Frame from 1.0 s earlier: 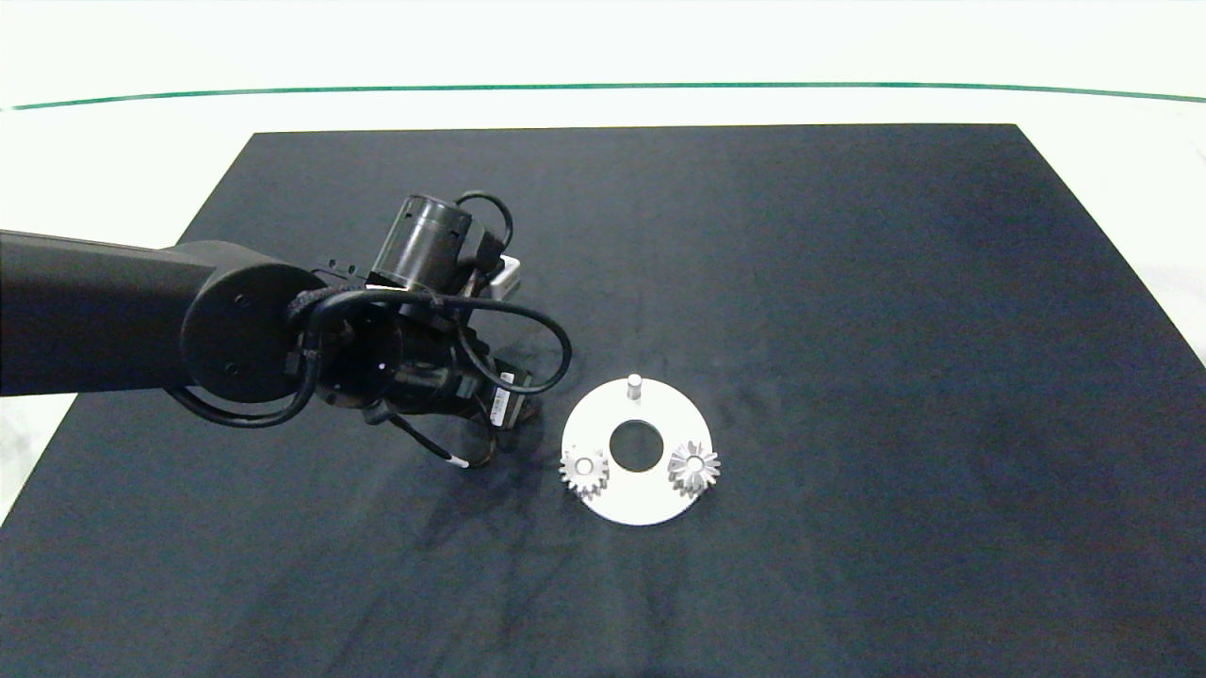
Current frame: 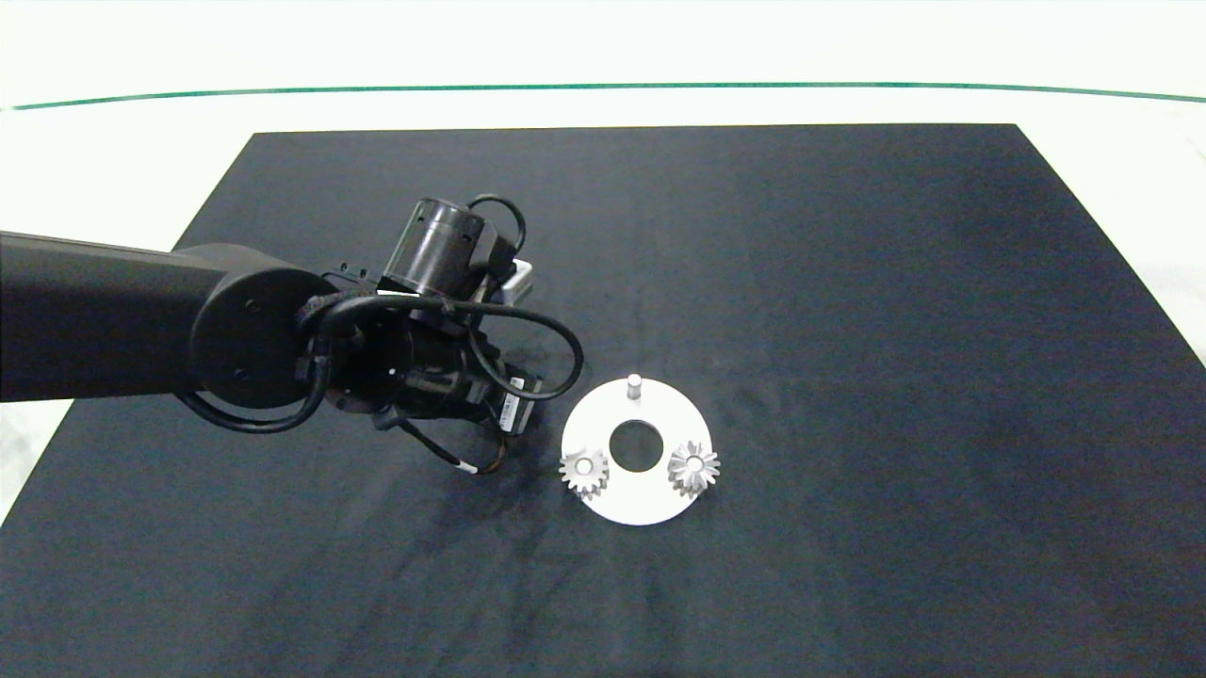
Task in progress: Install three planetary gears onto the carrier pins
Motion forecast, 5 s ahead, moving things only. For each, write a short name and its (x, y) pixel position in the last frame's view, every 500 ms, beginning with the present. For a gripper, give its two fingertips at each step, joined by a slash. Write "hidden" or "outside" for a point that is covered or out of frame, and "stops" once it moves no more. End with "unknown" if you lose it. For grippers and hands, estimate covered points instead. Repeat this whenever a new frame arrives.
small silver planetary gear: hidden hidden hidden hidden (597, 386) (619, 374) (630, 368) (636, 370) stops
robot's left gripper: (489, 383)/(528, 400) (497, 386)/(523, 397) (500, 391)/(517, 398) (512, 370)/(529, 379) (594, 388)/(611, 402) (611, 373)/(627, 386) (624, 368)/(640, 381) (630, 372)/(645, 386) stops

